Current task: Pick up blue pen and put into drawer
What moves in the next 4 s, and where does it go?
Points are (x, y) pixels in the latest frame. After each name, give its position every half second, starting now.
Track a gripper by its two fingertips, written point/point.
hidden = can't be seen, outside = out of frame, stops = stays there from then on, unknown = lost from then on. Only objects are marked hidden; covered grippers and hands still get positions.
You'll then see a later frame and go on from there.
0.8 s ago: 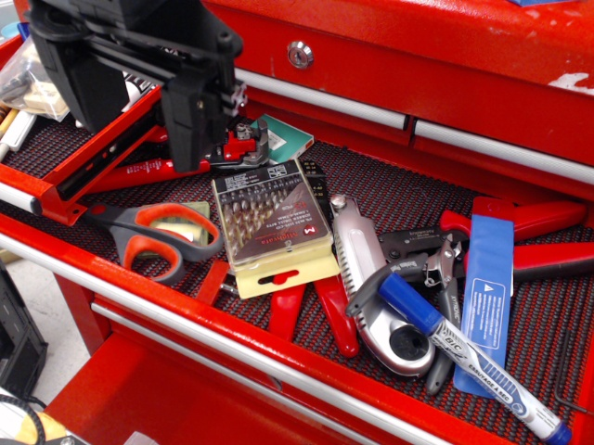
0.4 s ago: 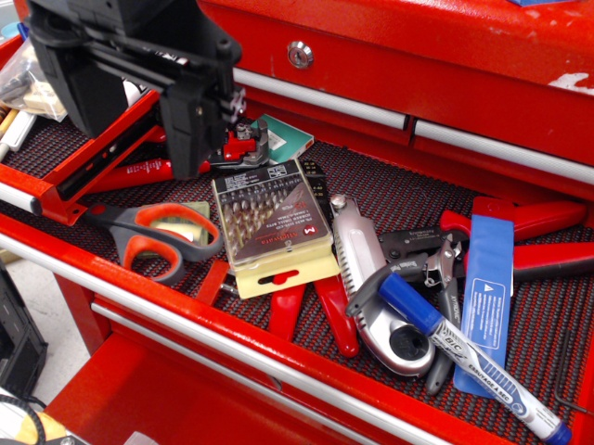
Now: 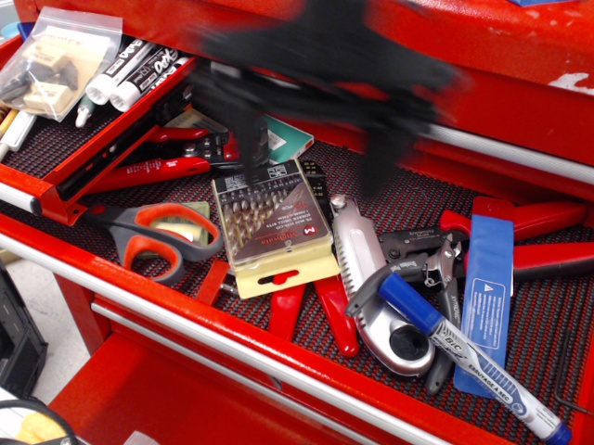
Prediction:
blue and white marker pen: (473, 359) (473, 359) (473, 359) (473, 359) (467, 341) (403, 234) (241, 120) (84, 80) (68, 109)
grey-handled wire cutters: (423, 301) (423, 301) (423, 301) (423, 302) (420, 293) (416, 289) stops
black robot gripper: (252, 178)/(373, 188) (432, 279)/(511, 256) (473, 362)/(536, 318) (475, 394)/(511, 356) (464, 376)/(492, 341) (392, 265)/(425, 242) (225, 146)/(266, 135) (54, 65)/(100, 62) (7, 51)/(73, 50)

